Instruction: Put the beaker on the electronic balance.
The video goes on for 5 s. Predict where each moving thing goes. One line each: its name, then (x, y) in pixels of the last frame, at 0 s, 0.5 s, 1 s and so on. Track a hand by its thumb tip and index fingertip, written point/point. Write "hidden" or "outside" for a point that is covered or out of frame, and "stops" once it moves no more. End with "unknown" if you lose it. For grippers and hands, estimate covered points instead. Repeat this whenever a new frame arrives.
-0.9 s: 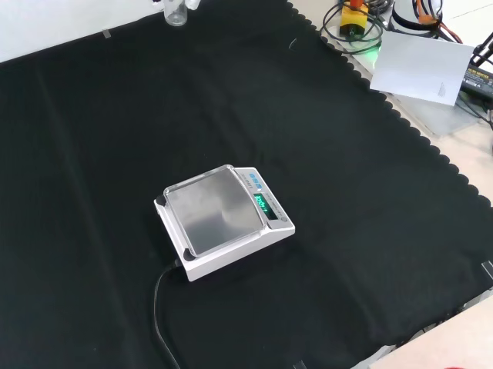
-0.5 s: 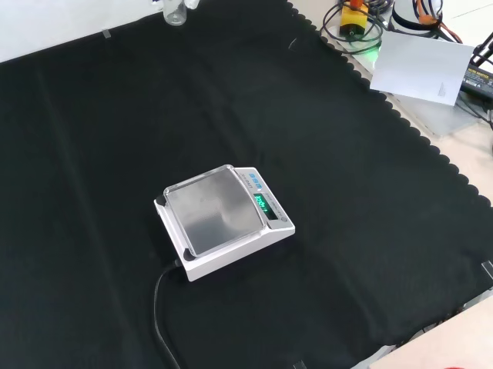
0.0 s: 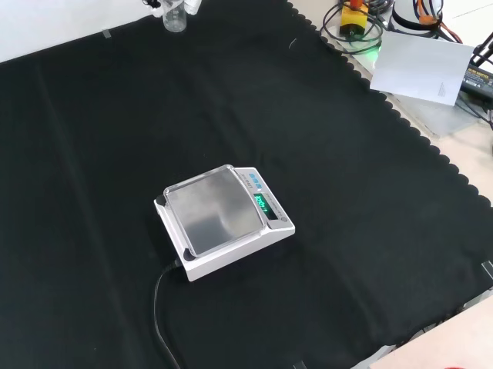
clear glass beaker: (174, 12) (178, 28) (182, 45) (192, 67) (204, 91) (212, 118) (218, 149) (218, 160) (215, 167) (207, 177) (206, 183)
white five-fingered robot hand: (190, 10)/(160, 13) (195, 26)/(164, 32) (199, 43)/(169, 51) (209, 64)/(178, 75) (221, 87)/(192, 101) (230, 113)/(201, 130) (235, 144)/(207, 163) (235, 155)/(207, 175) (232, 160)/(205, 181) (223, 168)/(196, 190) (221, 174)/(195, 196)

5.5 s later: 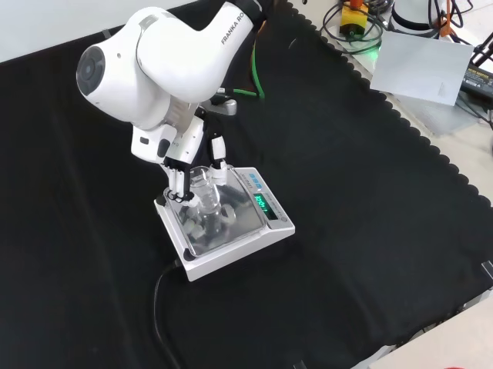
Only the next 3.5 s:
white five-fingered robot hand: (220, 180)/(193, 201) (222, 180)/(196, 202) (224, 181)/(198, 203) (228, 180)/(200, 202) (236, 179)/(193, 211) (239, 173)/(185, 208) (230, 156)/(176, 186) (221, 115)/(190, 131)

